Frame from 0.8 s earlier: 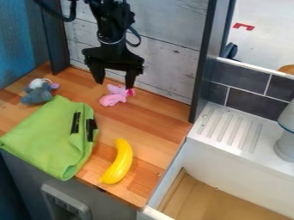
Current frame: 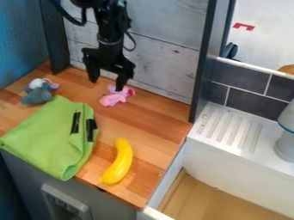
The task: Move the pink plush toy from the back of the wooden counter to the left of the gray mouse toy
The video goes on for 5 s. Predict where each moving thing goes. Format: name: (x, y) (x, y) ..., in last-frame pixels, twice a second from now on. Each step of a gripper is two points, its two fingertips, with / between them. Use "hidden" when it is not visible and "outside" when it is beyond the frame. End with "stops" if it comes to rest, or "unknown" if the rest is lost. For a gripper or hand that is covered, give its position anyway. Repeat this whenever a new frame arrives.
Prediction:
pink plush toy: (116, 96) (111, 94) (109, 94) (112, 95) (103, 87) (81, 80) (39, 96) (19, 104) (3, 107) (2, 110) (1, 113)
black robot gripper: (94, 82)/(119, 90) (93, 91)/(116, 98) (94, 98)/(113, 104) (99, 103)/(108, 106) (91, 95)/(99, 97) (71, 89)/(79, 91) (29, 104)/(38, 105) (11, 115)/(17, 116) (0, 114)/(4, 115) (0, 106)/(10, 107) (0, 98)/(17, 99)

